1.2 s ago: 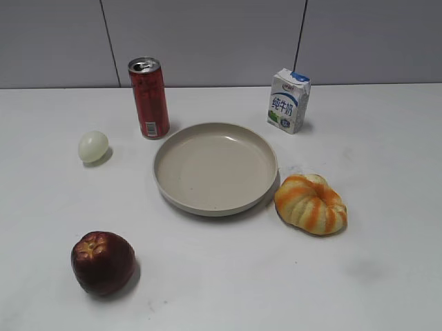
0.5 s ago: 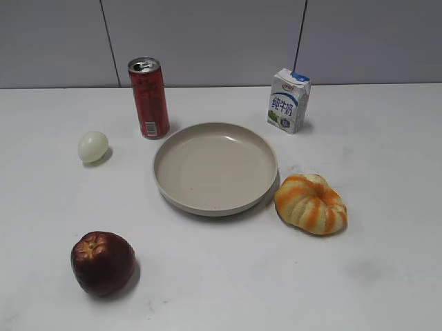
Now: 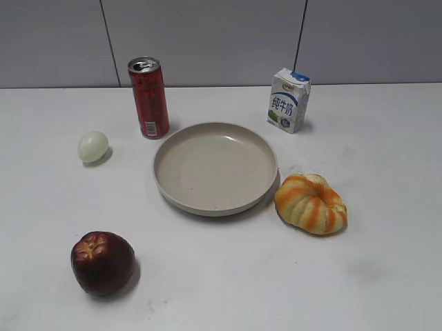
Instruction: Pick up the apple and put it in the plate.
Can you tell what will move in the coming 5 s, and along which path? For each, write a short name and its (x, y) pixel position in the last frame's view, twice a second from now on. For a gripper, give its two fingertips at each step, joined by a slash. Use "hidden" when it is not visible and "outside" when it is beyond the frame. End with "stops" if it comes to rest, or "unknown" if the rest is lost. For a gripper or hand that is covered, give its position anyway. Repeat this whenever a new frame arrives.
dark red apple: (103, 263) (103, 263) (103, 263) (103, 260) (118, 212) (181, 174) (219, 157) stops
robot's left gripper: outside outside (24, 231)/(51, 268) (81, 243)/(105, 275) (92, 213)/(114, 240) (185, 132)/(208, 151) (203, 149)/(227, 170) (174, 103)/(203, 124) (51, 24)/(91, 35) outside outside

